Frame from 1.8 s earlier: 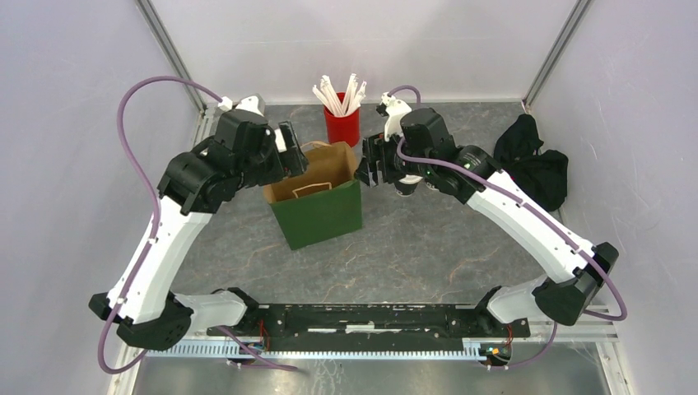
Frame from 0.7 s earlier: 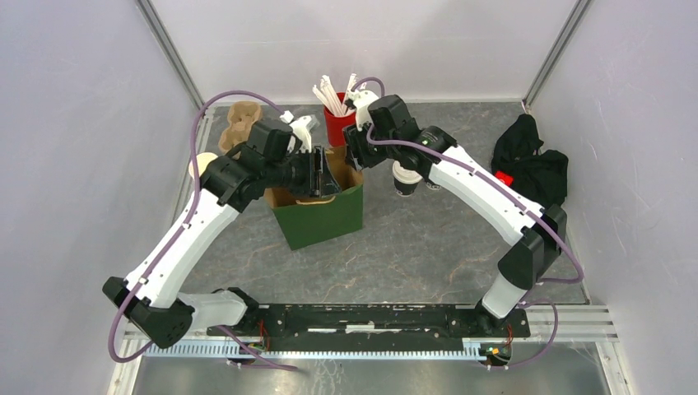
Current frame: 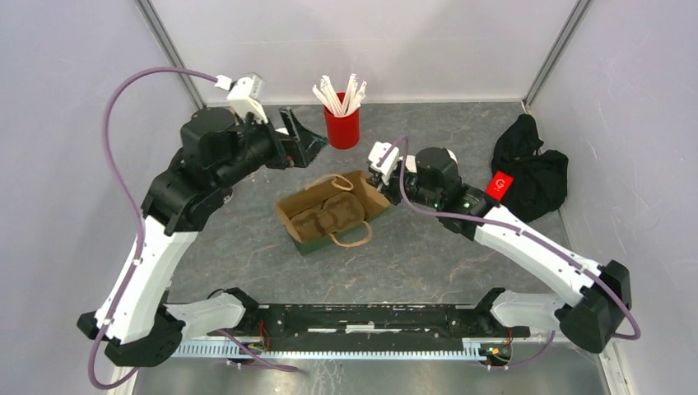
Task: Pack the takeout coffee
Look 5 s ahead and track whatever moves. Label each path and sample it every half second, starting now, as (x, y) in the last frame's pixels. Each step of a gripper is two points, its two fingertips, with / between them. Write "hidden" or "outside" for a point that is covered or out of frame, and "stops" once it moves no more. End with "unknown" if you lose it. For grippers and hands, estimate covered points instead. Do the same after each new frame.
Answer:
green paper bag: (332, 212) (341, 231) (354, 212) (351, 203) (347, 200) (345, 199) (342, 197) stops
brown pulp cup carrier: (327, 217) (334, 231) (348, 215) (348, 212) (346, 208) (343, 209) hidden hidden hidden hidden hidden
robot's left gripper: (297, 138)/(326, 139) (297, 139)/(327, 137) (297, 138)/(330, 133) (280, 154)/(314, 146) (284, 189)/(315, 182) (297, 206)/(309, 203) (294, 193)/(294, 193) (286, 191)/(296, 189) stops
robot's right gripper: (366, 180)/(366, 180) (376, 196)/(376, 196) (372, 167)/(372, 167) (377, 162)/(377, 162) (378, 164)/(378, 164) (376, 164)/(376, 164) (375, 145)/(405, 142) (391, 150)/(420, 137) (391, 171)/(417, 158) (395, 172)/(421, 160) (396, 173)/(423, 162)

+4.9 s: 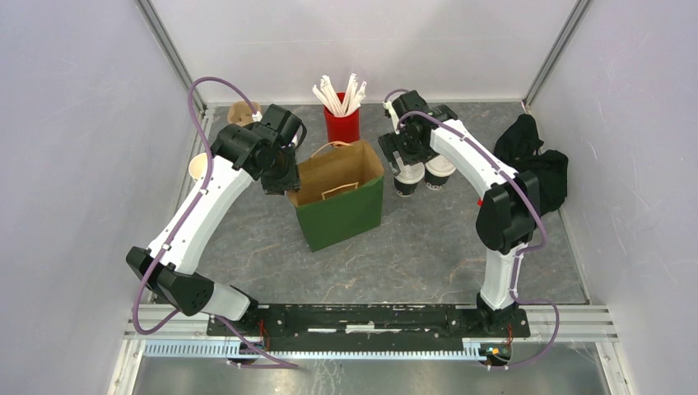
green paper bag: (338, 195) (338, 195) (338, 195) (338, 195) (338, 195) (337, 195) (334, 190) (326, 180) (321, 174) (326, 175) (334, 182)
black coffee cup with white lid: (408, 175) (408, 175) (406, 174) (404, 170) (401, 150) (379, 136) (352, 143) (338, 164) (328, 173) hidden hidden
robot's left gripper: (284, 192)/(295, 190) (284, 192)/(295, 189) (282, 192)/(296, 189) (280, 190)/(297, 187) (281, 194)/(293, 191) (288, 185)/(292, 184) (289, 178)/(289, 178) (287, 153)/(287, 153) (289, 158)/(289, 158) (293, 167)/(293, 167) (297, 185)/(297, 185)
robot's right gripper: (396, 173)/(423, 161) (396, 173)/(422, 163) (397, 172)/(422, 163) (397, 170)/(420, 161) (397, 154)/(419, 142) (399, 143)/(418, 119) (357, 159)/(368, 130) (348, 177)/(358, 147) (335, 186)/(347, 156) (327, 196)/(335, 167) (335, 201)/(338, 172)

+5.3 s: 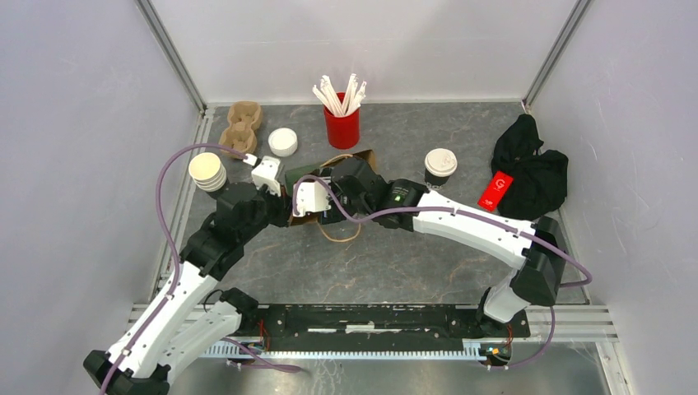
robot's right gripper: (336, 201)/(335, 173) (332, 199)/(328, 172) (337, 203)/(328, 177) (333, 203)/(323, 180) (337, 194)/(327, 171) (341, 200)/(331, 177) (342, 201)/(333, 177) (340, 195)/(333, 171) (339, 195)/(332, 171) (343, 201)/(336, 177) (343, 201)/(337, 177)

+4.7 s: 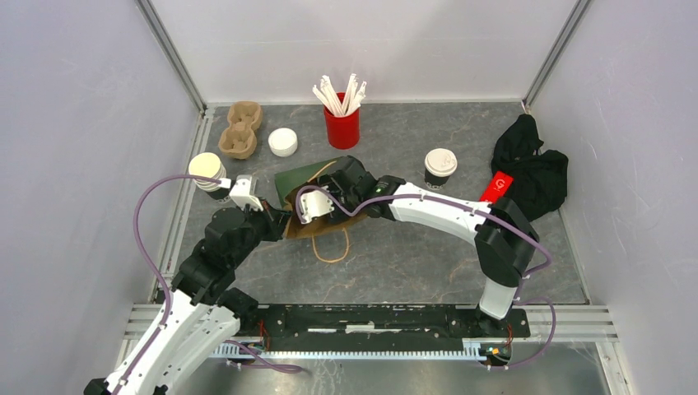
green paper bag: (322, 197) (324, 196) (335, 197) (339, 204) (342, 208) (340, 206) (339, 205) (339, 202) (341, 200) (341, 201) (335, 198)
robot's left gripper: (290, 211)/(290, 211) (291, 203)/(291, 203) (301, 196)/(301, 196) (312, 201)/(312, 201) (305, 195)/(305, 195) (305, 191)/(305, 191) (302, 190)/(302, 190) (302, 189)/(302, 189) (301, 188)/(301, 188) (305, 195)/(305, 195) (302, 206)/(302, 206)
robot's right gripper: (343, 200)/(336, 176) (342, 202)/(338, 178) (347, 213)/(345, 189) (366, 232)/(367, 209) (362, 231)/(364, 208) (360, 228)/(363, 205) (347, 217)/(355, 185) (334, 193)/(348, 160) (409, 147)/(444, 129) (390, 245)/(415, 238) (368, 219)/(393, 223)

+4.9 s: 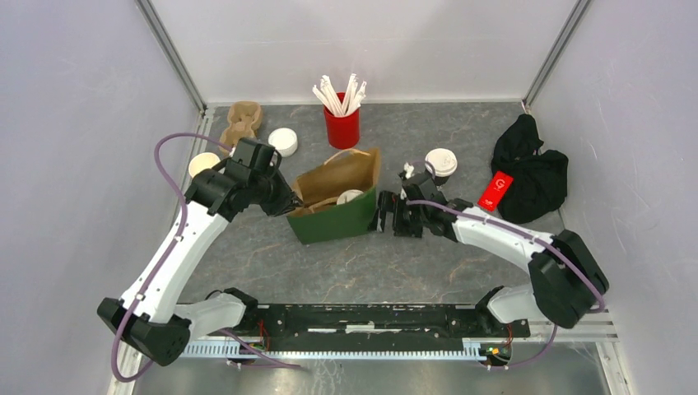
black coffee cup with white lid: (350, 204) (338, 190) (339, 191) (332, 191) (326, 191) (328, 189) stops
robot's left gripper: (302, 204)/(302, 204) (290, 204)/(310, 194) (244, 175)/(263, 170) (287, 194)/(294, 191) (300, 228)/(308, 224) (314, 241)/(318, 237) (342, 237)/(345, 230) (305, 236)/(307, 217) (288, 206)/(300, 189) (287, 212)/(300, 195) (288, 212)/(302, 195)
robot's right gripper: (369, 229)/(394, 233) (367, 193)/(394, 191) (378, 220)/(406, 218) (364, 221)/(391, 223) (369, 197)/(396, 193) (353, 193)/(378, 187) (353, 175)/(379, 168) (420, 144)/(451, 137) (433, 159)/(463, 155) (432, 156)/(462, 154) (426, 153)/(457, 155)

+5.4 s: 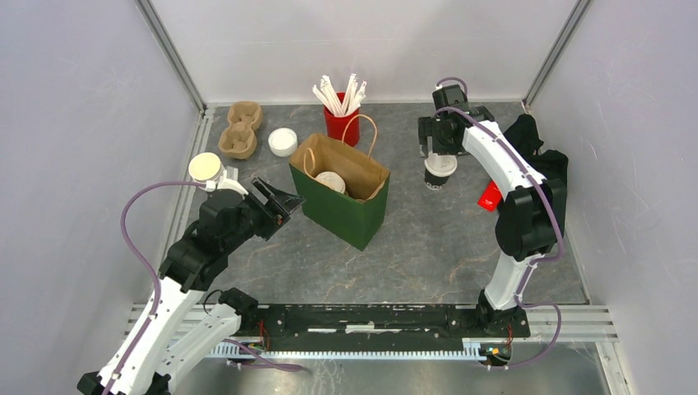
black coffee cup with white lid: (440, 168) (440, 168) (440, 168) (440, 168) (440, 168) (439, 169) (437, 170) (434, 171) (432, 172) (421, 156) (390, 121)
robot's left gripper: (289, 214)/(303, 198) (289, 214)/(303, 197) (291, 215)/(305, 198) (291, 216)/(306, 199) (292, 216)/(307, 199) (291, 216)/(307, 199) (276, 179)/(298, 164) (274, 140)/(298, 129) (301, 149)/(315, 144) (314, 149)/(314, 149) (301, 156)/(301, 156)
robot's right gripper: (426, 156)/(456, 154) (428, 159)/(457, 155) (427, 160)/(456, 154) (429, 160)/(454, 155) (429, 161)/(453, 156) (429, 160)/(453, 156) (427, 161)/(451, 156) (426, 164)/(449, 160) (425, 165)/(447, 160) (425, 151)/(447, 145) (405, 113)/(426, 99)

